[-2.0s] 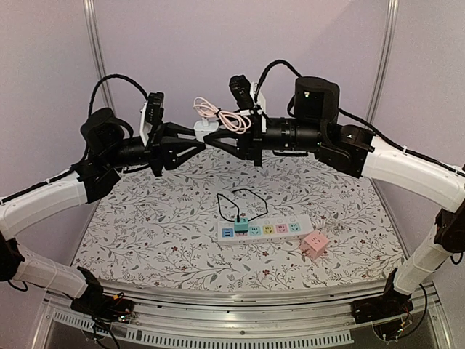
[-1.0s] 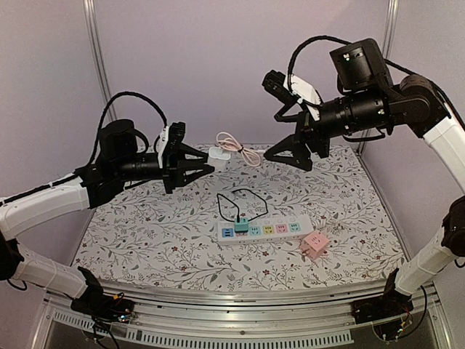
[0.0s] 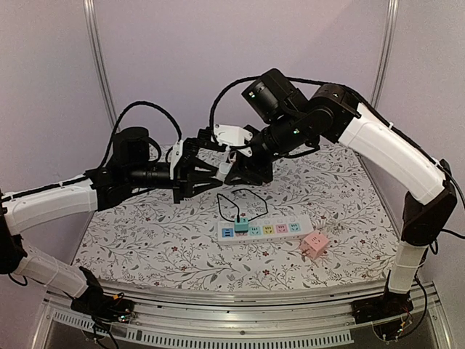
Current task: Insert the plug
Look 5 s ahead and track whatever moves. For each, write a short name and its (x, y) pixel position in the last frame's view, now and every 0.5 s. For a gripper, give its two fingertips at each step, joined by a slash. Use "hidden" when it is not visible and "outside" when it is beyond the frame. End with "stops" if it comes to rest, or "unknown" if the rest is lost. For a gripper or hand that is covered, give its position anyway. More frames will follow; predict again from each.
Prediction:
white charger with pink cable: (226, 172) (226, 172) (247, 187) (271, 218) (260, 218) (257, 218) (256, 219) (256, 221) stops
robot's left gripper: (221, 173)/(222, 182) (222, 173)/(222, 182) (206, 175)/(215, 207) (194, 196)/(207, 222) (193, 204)/(208, 227) stops
robot's right gripper: (226, 183)/(228, 165) (225, 180)/(226, 170) (255, 190)/(256, 182) (268, 224)/(267, 217) (257, 223)/(257, 217) (257, 223)/(256, 216) (257, 224)/(256, 218) (256, 225)/(255, 219) (256, 228)/(255, 222) stops

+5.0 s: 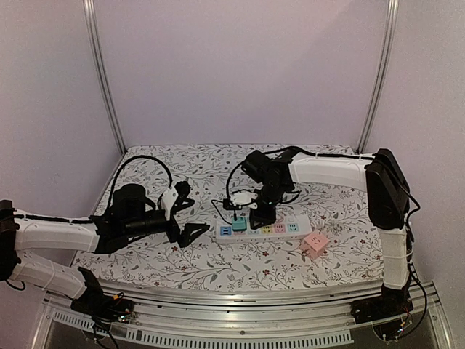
pink cube plug adapter: (314, 245) (314, 245) (314, 245) (314, 245) (314, 245) (314, 245) (314, 245) (315, 246) (302, 229) (272, 206) (254, 195)
robot's left gripper: (195, 203)/(209, 227) (195, 205)/(209, 230) (196, 205)/(210, 231) (199, 206)/(212, 233) (198, 211)/(211, 237) (196, 211)/(209, 237) (196, 211)/(209, 237) (196, 211)/(210, 237) (198, 213)/(210, 239) (213, 194)/(216, 227) (232, 184)/(227, 223)
robot's right gripper: (254, 228)/(254, 220) (248, 230)/(250, 216) (250, 209)/(257, 181) (311, 154)/(343, 154) (326, 216)/(354, 229) (310, 229)/(335, 246) (309, 235)/(328, 248) (310, 239)/(326, 249) (296, 226)/(315, 229) (268, 212)/(273, 193) (256, 208)/(249, 178)

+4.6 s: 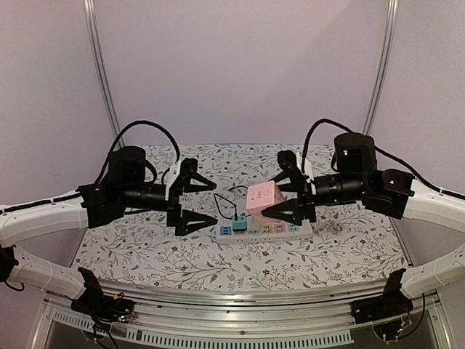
pink cube plug adapter: (265, 201) (251, 193) (247, 185) (246, 182) (245, 179) (239, 166) (242, 119) (245, 104) (246, 104) (245, 105) (246, 108)
robot's left gripper: (215, 187)/(216, 221) (236, 186)/(231, 226) (244, 179)/(245, 207) (245, 174)/(246, 203) (240, 171)/(245, 198) (230, 154)/(236, 178) (235, 107)/(234, 125) (240, 93)/(238, 110) (242, 96)/(241, 113) (242, 96)/(240, 113) (241, 100)/(238, 124)
robot's right gripper: (263, 211)/(264, 188) (254, 207)/(248, 178) (250, 198)/(246, 169) (249, 195)/(245, 165) (244, 187)/(249, 148) (278, 130)/(301, 145) (263, 112)/(279, 136) (248, 95)/(256, 120) (251, 98)/(255, 115) (250, 98)/(253, 114) (249, 101)/(252, 117)

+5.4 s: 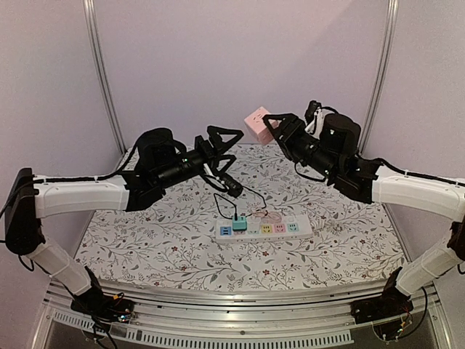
pink cube plug adapter: (262, 126) (280, 165) (268, 176) (262, 176) (261, 173) (263, 168) (264, 169) (315, 148) (315, 148) (321, 180) (306, 207)
robot's left gripper: (241, 133)/(234, 157) (238, 145)/(234, 181) (252, 152)/(250, 193) (254, 160)/(254, 190) (253, 160)/(255, 186) (255, 154)/(258, 181) (255, 154)/(258, 184) (211, 144)/(227, 183) (199, 171)/(214, 209) (189, 193)/(205, 226) (170, 197)/(192, 219)
robot's right gripper: (266, 118)/(274, 131) (275, 160)/(291, 159) (263, 171)/(280, 169) (256, 169)/(273, 167) (254, 168)/(271, 166) (251, 164)/(272, 164) (254, 164)/(270, 164) (311, 147)/(311, 140) (310, 146)/(311, 141) (321, 166)/(340, 171) (293, 205)/(312, 205)

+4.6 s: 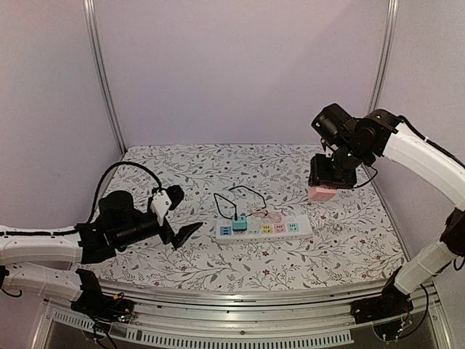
pink cube plug adapter: (323, 188) (300, 214) (297, 221) stops
robot's left gripper: (183, 194)/(202, 223) (168, 195)/(190, 215) stops
robot's right gripper: (311, 183)/(331, 185) (289, 211)/(308, 210) (287, 218)/(305, 218) stops

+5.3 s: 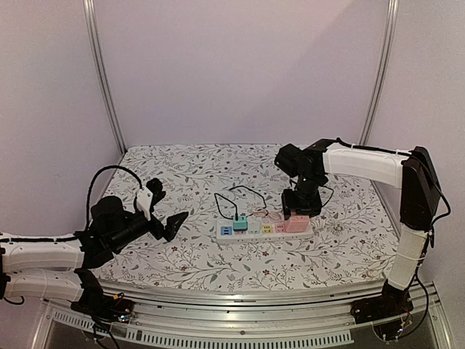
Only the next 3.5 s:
robot's left gripper: (165, 193)/(187, 213) (165, 193)/(187, 213) (165, 193)/(187, 213) (165, 194)/(187, 213) (166, 194)/(188, 214) (166, 195)/(188, 215) (162, 193)/(184, 212) (110, 173)/(135, 177)
robot's right gripper: (288, 217)/(306, 217) (288, 218)/(306, 217) (287, 219)/(305, 219) (288, 222)/(305, 222) (286, 225)/(304, 224) (286, 221)/(304, 220) (287, 207)/(314, 204) (347, 158)/(376, 166)

